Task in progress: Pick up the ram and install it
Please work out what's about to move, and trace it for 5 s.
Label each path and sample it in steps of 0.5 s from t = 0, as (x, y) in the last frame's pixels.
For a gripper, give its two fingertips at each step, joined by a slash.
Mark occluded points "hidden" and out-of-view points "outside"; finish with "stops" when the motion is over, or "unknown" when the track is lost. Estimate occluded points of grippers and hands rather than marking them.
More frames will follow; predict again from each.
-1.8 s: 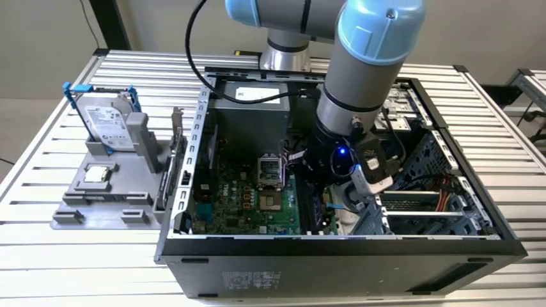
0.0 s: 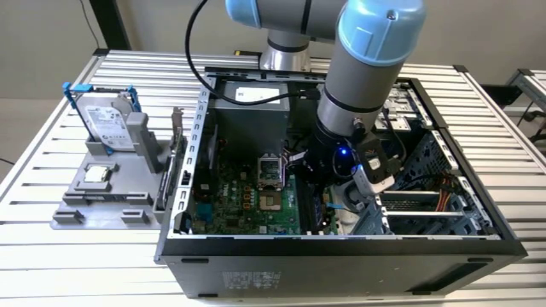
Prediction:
gripper: (316, 193)/(316, 193) (317, 193)/(317, 193) (317, 192)/(317, 192) (317, 192)/(317, 192) (316, 194)/(316, 194) (316, 194)/(316, 194) (340, 190)/(294, 190) stops

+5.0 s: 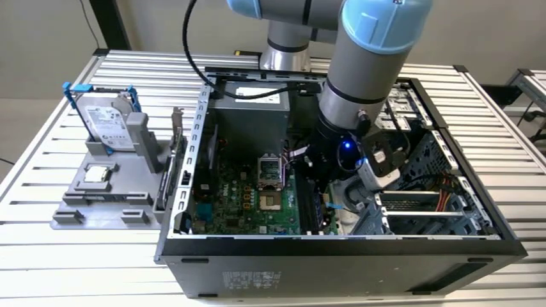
gripper: (342, 186)/(295, 186) (346, 179)/(297, 178) (347, 176)/(298, 175) (347, 176)/(298, 175) (321, 180)/(321, 180) stops

